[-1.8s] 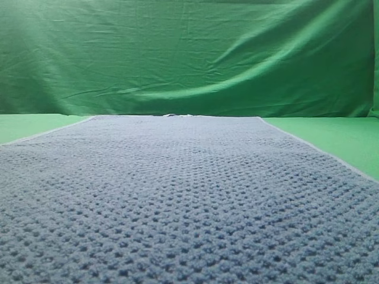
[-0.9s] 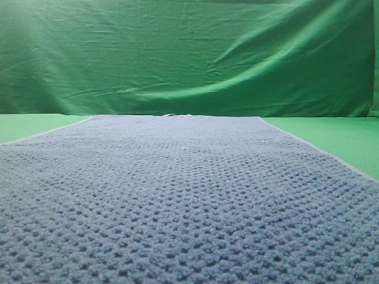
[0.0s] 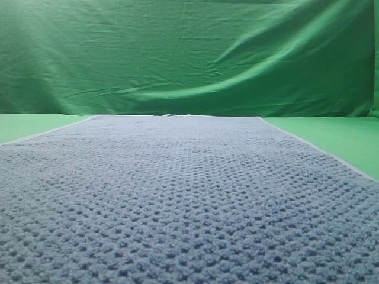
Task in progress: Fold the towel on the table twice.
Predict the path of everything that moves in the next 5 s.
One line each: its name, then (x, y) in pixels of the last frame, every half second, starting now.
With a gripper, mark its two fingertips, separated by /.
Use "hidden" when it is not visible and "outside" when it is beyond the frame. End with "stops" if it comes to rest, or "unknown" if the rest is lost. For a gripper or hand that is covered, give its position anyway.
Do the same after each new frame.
blue knitted towel: (187, 198) (187, 198) (187, 198) (187, 198) (187, 198) (187, 198) (187, 198) (187, 198) (187, 198) (187, 197) (182, 155)
left gripper: outside outside outside outside (0, 53)/(3, 51) (23, 98)/(31, 96) (22, 120)/(56, 118) (8, 132)/(62, 131) (20, 139)/(60, 139) (48, 140)/(61, 140) outside
right gripper: outside outside outside outside (334, 55)/(342, 57) (302, 104)/(310, 105) (269, 125)/(307, 125) (257, 134)/(312, 135) (263, 140)/(301, 140) (271, 140)/(283, 140) outside

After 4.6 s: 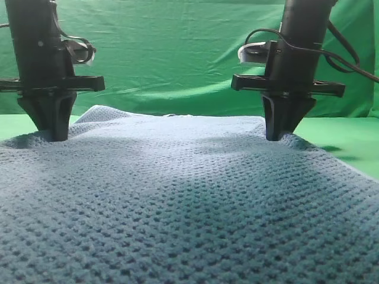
blue knitted towel: (187, 197) (181, 149) (176, 101) (172, 63) (175, 63) (178, 63) (184, 69) (188, 82) (187, 106) (183, 129) (179, 138)
left gripper: (51, 140)/(61, 140) outside outside outside outside outside outside outside (34, 72)/(43, 72) (46, 91)/(53, 91) (43, 97)/(68, 94)
right gripper: (272, 140)/(281, 140) outside outside outside outside outside outside outside (309, 70)/(316, 69) (296, 90)/(303, 89) (280, 96)/(307, 93)

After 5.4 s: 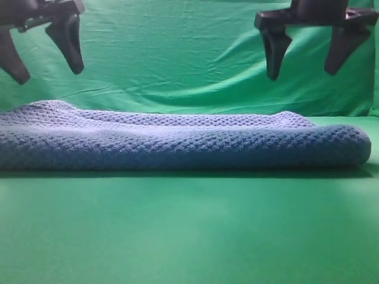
left gripper: (23, 83)/(78, 73) (32, 20)/(49, 15) outside outside outside outside outside outside outside outside outside
right gripper: (272, 79)/(330, 74) (300, 12)/(326, 11) outside outside outside outside outside outside outside outside outside

